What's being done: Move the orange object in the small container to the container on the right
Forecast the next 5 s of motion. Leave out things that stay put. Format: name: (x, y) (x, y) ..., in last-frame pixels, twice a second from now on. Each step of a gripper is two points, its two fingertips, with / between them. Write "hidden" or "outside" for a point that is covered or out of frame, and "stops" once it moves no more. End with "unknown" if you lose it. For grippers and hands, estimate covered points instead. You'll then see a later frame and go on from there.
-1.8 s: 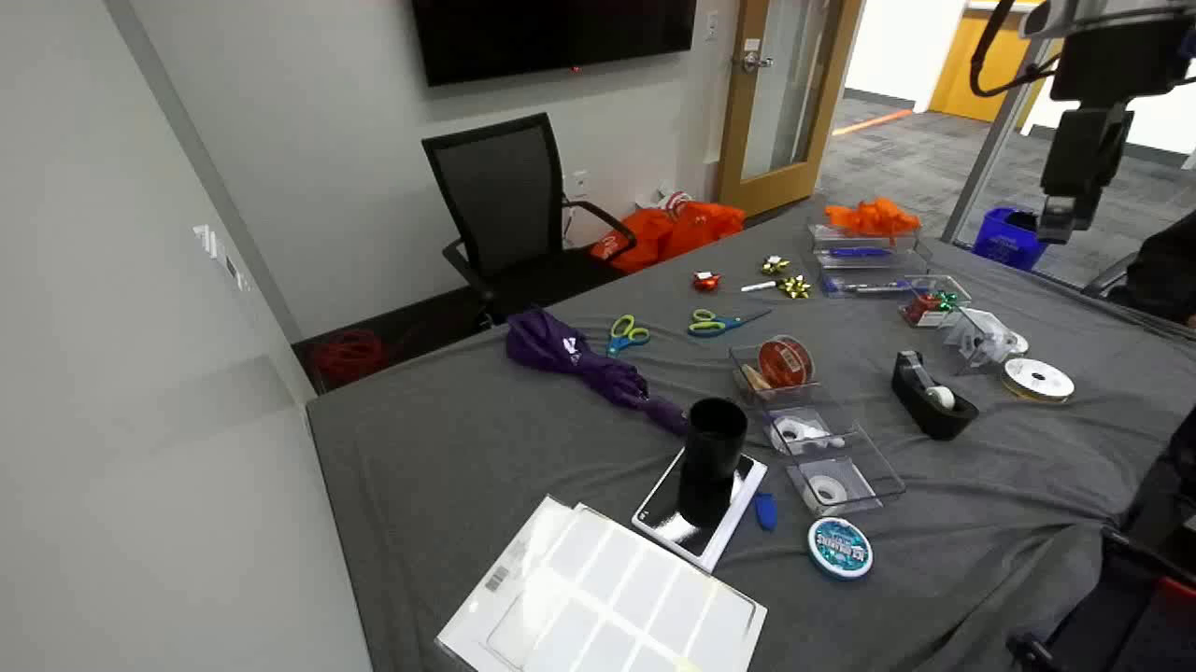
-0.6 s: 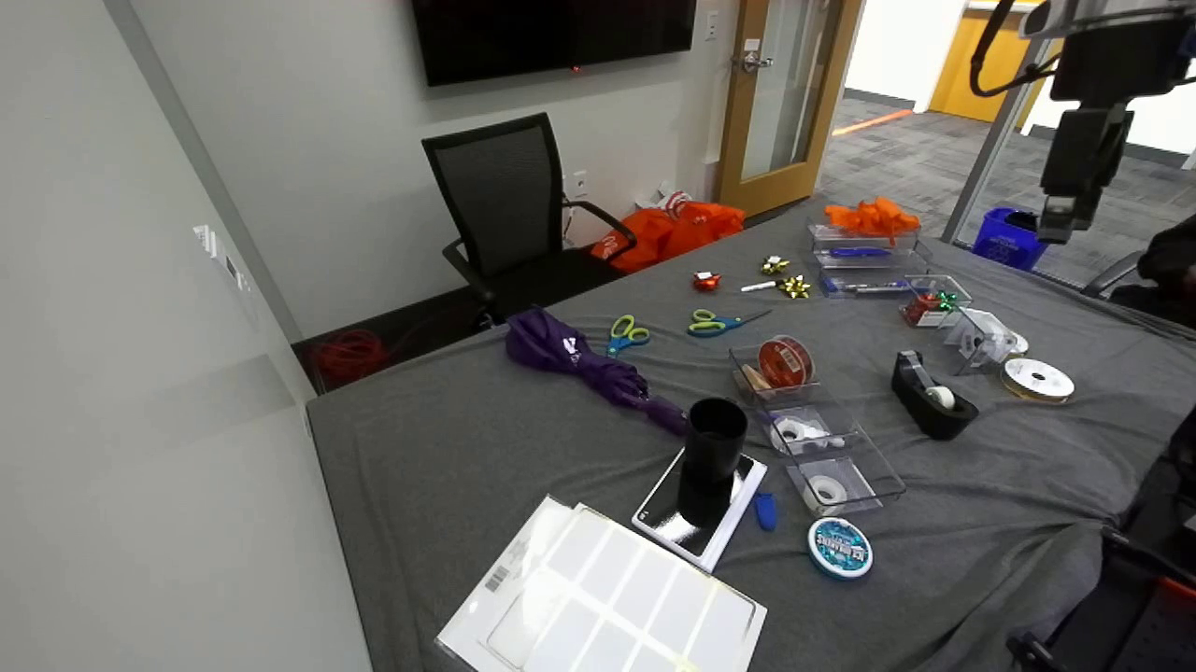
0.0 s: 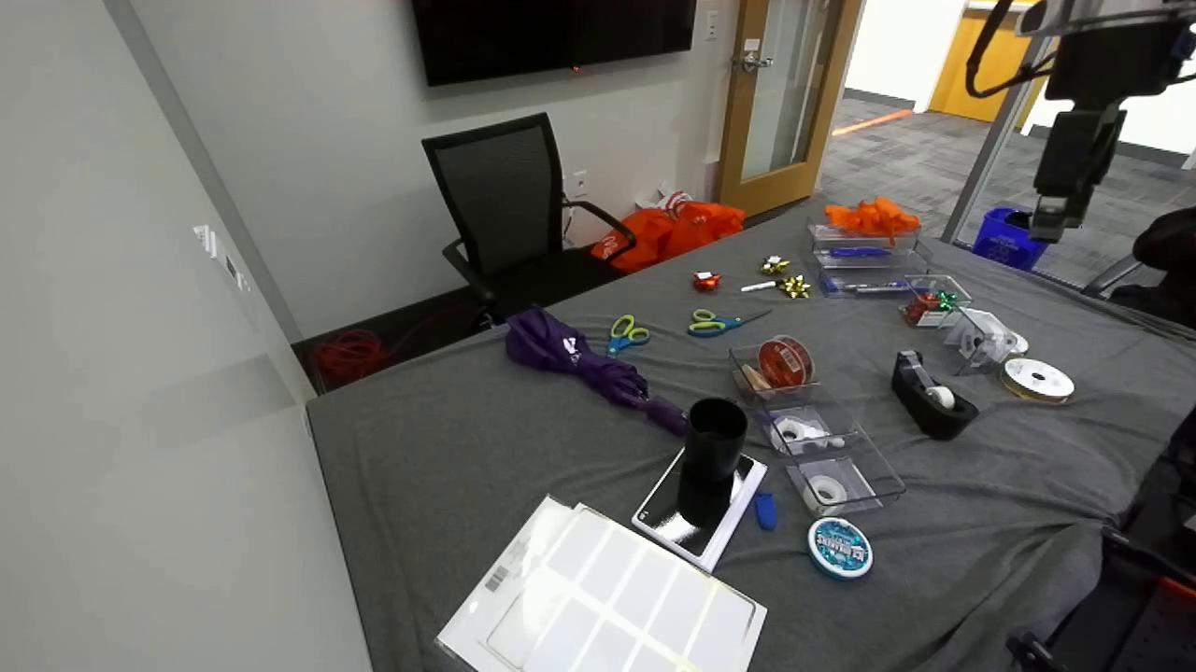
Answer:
orange-red tape roll: (785, 364) (785, 364) (785, 364) (785, 364) (785, 364) (785, 364) (785, 364) (785, 364) (783, 351) (781, 320) (792, 294)
gripper: (1066, 223)/(1047, 237) (981, 228)/(957, 248) (890, 244)/(864, 266) (879, 244)/(852, 265) (833, 262)/(801, 276) (800, 306)/(767, 320) (791, 335)/(760, 352) (790, 350)/(773, 361) (784, 348)/(774, 354) (785, 304)/(773, 306) (807, 255)/(793, 254)

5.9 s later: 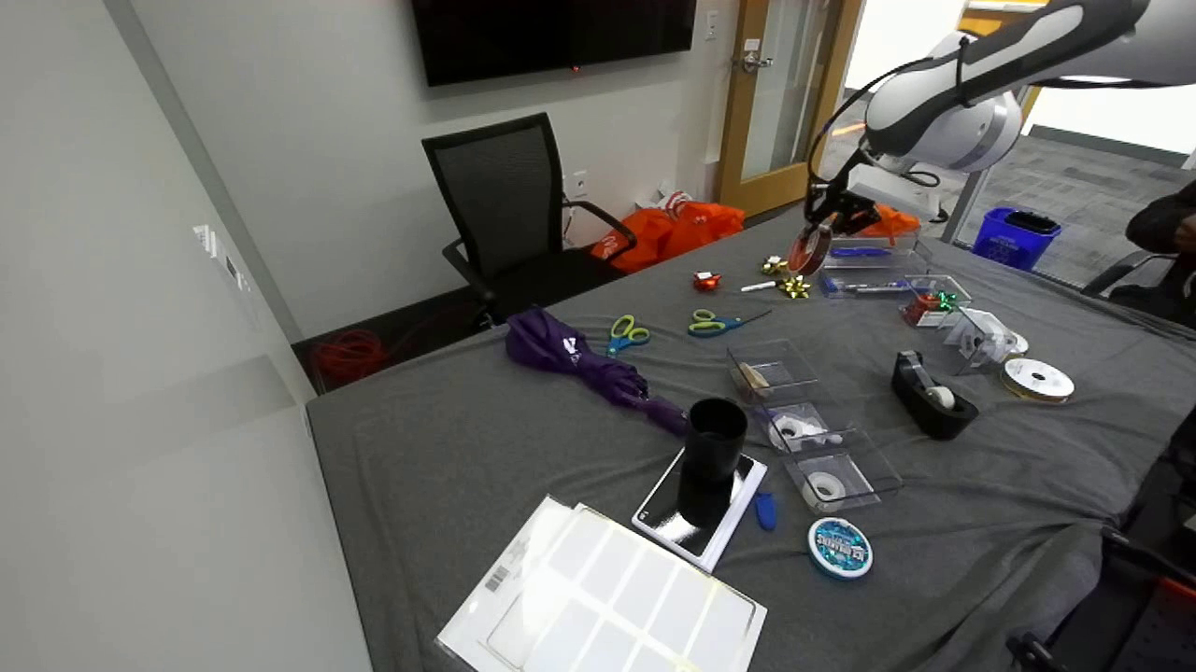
orange-red tape roll: (809, 250) (866, 245) (903, 240) (891, 237) (888, 238) (884, 243) stops
gripper: (818, 245)/(804, 240) (876, 229)/(865, 222) (915, 243)/(904, 235) (900, 239)/(890, 230) (896, 239)/(887, 229) (899, 248)/(892, 237) (897, 251)/(892, 240) stops

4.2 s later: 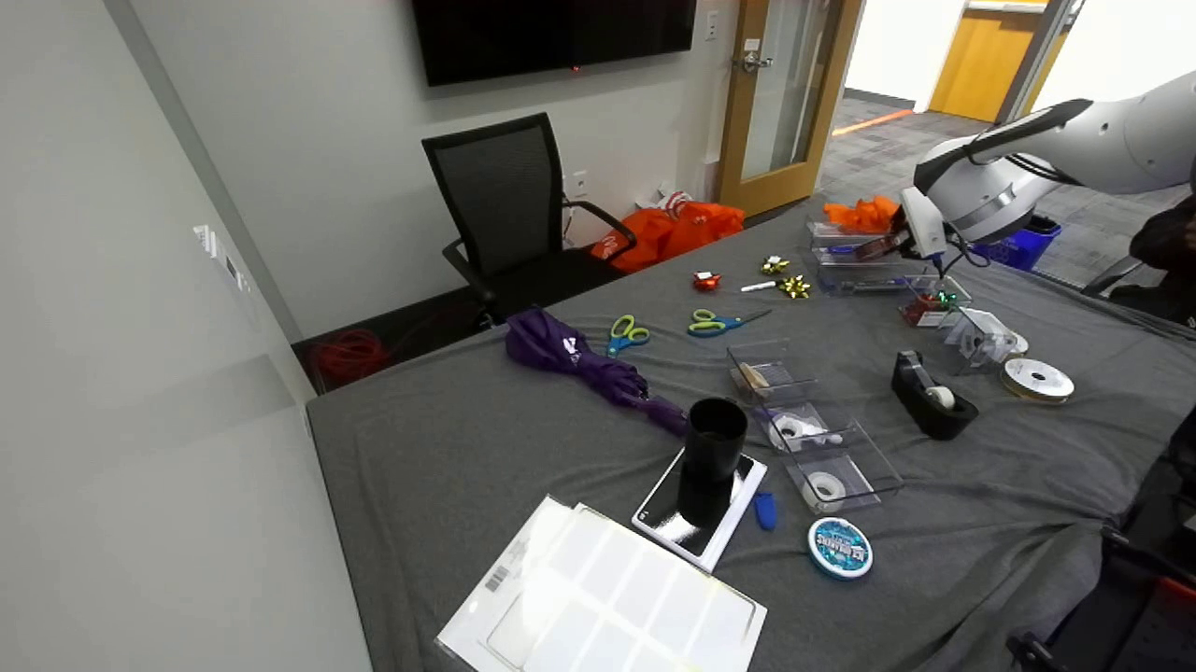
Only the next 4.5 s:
orange-red tape roll: (878, 248) (880, 250) (882, 250) (882, 251) (885, 256) (886, 265) (879, 276) stops
gripper: (888, 254)/(884, 243) (889, 255)/(885, 244) (890, 258)/(886, 246) (890, 258)/(887, 247) (894, 262)/(890, 250) (903, 276)/(896, 255) (913, 284)/(899, 247) (915, 284)/(900, 246) (928, 268)/(912, 229) (960, 261)/(939, 222)

